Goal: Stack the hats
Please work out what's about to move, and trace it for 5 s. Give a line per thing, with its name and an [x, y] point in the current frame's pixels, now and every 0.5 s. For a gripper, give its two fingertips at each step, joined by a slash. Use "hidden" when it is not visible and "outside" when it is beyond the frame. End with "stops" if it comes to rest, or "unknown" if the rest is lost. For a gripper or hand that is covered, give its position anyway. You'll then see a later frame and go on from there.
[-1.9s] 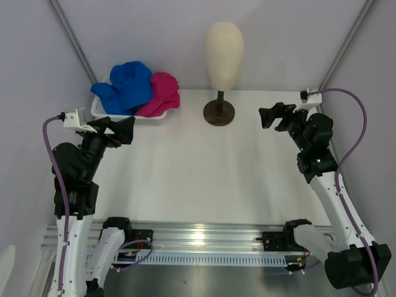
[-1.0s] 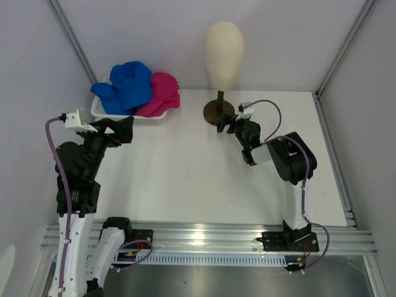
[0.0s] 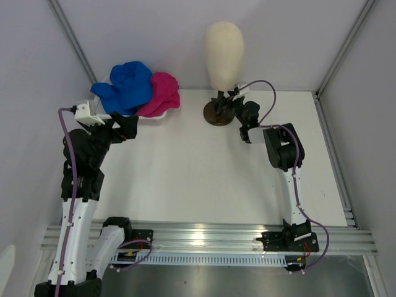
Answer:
mannequin head on wooden stand: [223, 72] [223, 72] [225, 74] [230, 86] [229, 100] [221, 114] [216, 126] stops
robot's left gripper: [114, 119]/[136, 115] [115, 119]/[137, 116] [112, 119]/[134, 115] [112, 119]/[134, 115] [111, 118]/[133, 115] [112, 117]/[134, 115] [115, 117]/[137, 116] [117, 117]/[138, 116] [121, 118]/[141, 116] [143, 127]/[155, 120] [174, 135]/[174, 135]
robot's right gripper: [212, 98]/[227, 91] [214, 96]/[225, 92] [217, 95]/[222, 93] [222, 109]/[227, 106] [220, 128]/[225, 126] [212, 140]/[217, 137] [209, 150]/[215, 145] [212, 165]/[222, 159] [227, 158]/[245, 152] [257, 138]/[273, 144] [244, 137]/[245, 137]

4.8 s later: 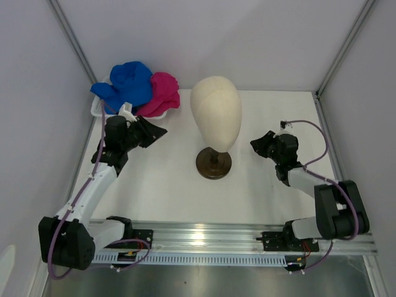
mannequin head on wooden stand: [215, 126] [215, 126] [215, 126] [215, 126] [216, 126] [216, 130] [216, 135] [217, 137] stops
robot's left gripper: [163, 133]/[166, 131] [185, 143]/[185, 143] [196, 149]/[196, 149] [201, 151]/[201, 151] [202, 155]/[202, 155] [212, 155]/[212, 155] [217, 160]/[217, 160] [220, 161]/[220, 161] [217, 160]/[217, 160] [176, 127]/[192, 120] [133, 112]/[146, 96]
robot's right gripper: [251, 141]/[253, 142] [232, 137]/[233, 137] [222, 143]/[224, 143] [221, 149]/[223, 150] [220, 152]/[222, 152] [218, 154]/[219, 154] [218, 159]/[219, 159] [223, 163]/[223, 163] [229, 164]/[230, 164] [258, 121]/[276, 126] [275, 98]/[294, 106]

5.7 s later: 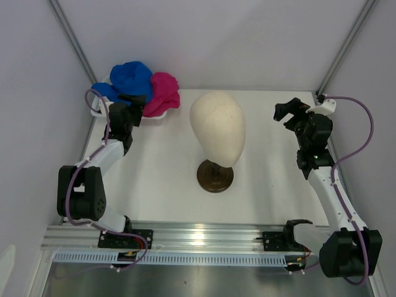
blue baseball cap: [132, 84] [132, 84] [131, 83] [131, 83] [130, 83] [124, 65] [161, 32] [192, 55] [195, 50] [205, 36] [220, 34]
robot's left gripper: [140, 111]/[144, 96] [139, 110]/[141, 95] [141, 104]/[143, 89] [141, 111]/[142, 95] [141, 99]/[141, 98] [130, 79]/[130, 79] [151, 33]/[151, 33] [192, 69]/[192, 69] [201, 67]/[201, 67] [210, 54]/[210, 54] [225, 58]/[225, 58]
robot's right gripper: [278, 105]/[297, 113] [285, 105]/[304, 114] [289, 104]/[307, 114] [284, 104]/[301, 115] [283, 105]/[299, 116] [282, 105]/[298, 116] [293, 100]/[311, 111] [296, 104]/[314, 115] [300, 85]/[308, 91] [262, 61]/[261, 69] [255, 52]/[250, 54]

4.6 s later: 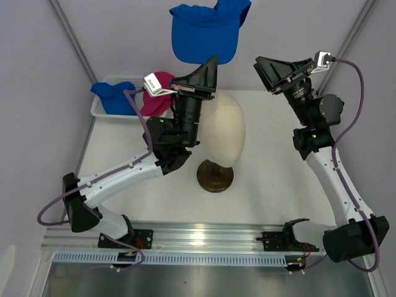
blue baseball cap: [209, 32] [224, 35] [225, 34] [235, 30] [221, 43] [210, 47] [212, 45] [201, 55] [202, 68] [214, 137] [206, 123]
robot's left gripper: [214, 55]/[214, 55] [228, 59]/[228, 59] [228, 58]/[228, 58] [201, 68]/[214, 63] [120, 54]/[148, 65] [181, 45]/[203, 67] [181, 29]/[199, 50] [200, 42]/[200, 42] [188, 33]/[188, 33] [166, 26]/[182, 34] [143, 81]/[168, 81]
robot's right gripper: [259, 56]/[257, 63] [250, 52]/[246, 56] [244, 49]/[242, 50] [243, 42]/[243, 42] [233, 58]/[233, 58] [224, 59]/[224, 59] [222, 56]/[222, 56] [215, 65]/[215, 65] [215, 65]/[214, 65] [216, 62]/[216, 62] [268, 67]/[275, 74]

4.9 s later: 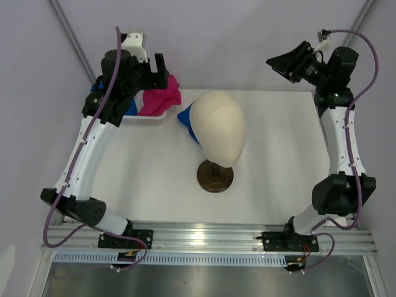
blue baseball cap: [206, 123] [206, 123] [207, 123] [208, 123] [207, 123] [207, 115] [189, 69] [191, 47] [172, 54] [180, 53] [195, 52]
pink baseball cap: [160, 94] [160, 94] [160, 94] [160, 94] [160, 94] [160, 94] [148, 93] stops
robot's left gripper: [143, 71]/[168, 73] [170, 114]/[188, 121] [180, 129]/[197, 127] [184, 139]/[200, 134] [184, 131]/[193, 126] [195, 120]/[195, 120] [185, 68]/[185, 68] [188, 55]/[188, 55] [186, 48]/[186, 48] [187, 37]/[187, 37] [195, 36]/[195, 36]
robot's right gripper: [266, 61]/[272, 67] [257, 104]/[266, 111] [257, 106]/[266, 113] [251, 108]/[262, 115] [251, 110]/[262, 117] [252, 103]/[263, 110] [268, 70]/[278, 79] [266, 54]/[273, 64] [250, 32]/[253, 44] [224, 42]/[224, 57] [219, 44]/[217, 60]

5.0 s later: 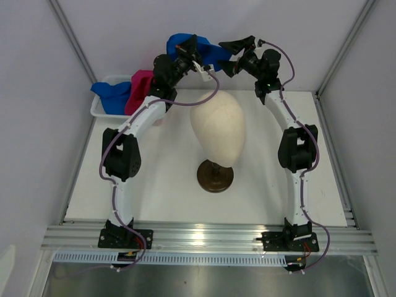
blue baseball cap: [197, 53] [201, 49] [204, 39] [205, 42] [179, 34] [190, 68] [203, 90] [217, 101] [226, 115] [226, 120] [225, 123]
robot's left gripper: [197, 36]/[197, 36] [200, 38]/[200, 38] [187, 26]/[200, 42] [130, 31]/[158, 30] [115, 77]/[136, 67] [100, 86]/[123, 77] [102, 88]/[125, 80] [107, 90]/[130, 83] [113, 91]/[136, 85] [126, 92]/[146, 87] [139, 91]/[159, 89]
robot's right gripper: [219, 44]/[216, 61] [220, 34]/[219, 39] [223, 41]/[223, 41] [229, 38]/[229, 38] [198, 26]/[198, 26] [195, 64]/[195, 64] [223, 85]/[223, 85] [234, 109]/[234, 109] [250, 125]/[250, 125] [243, 133]/[243, 133] [237, 140]/[248, 146]

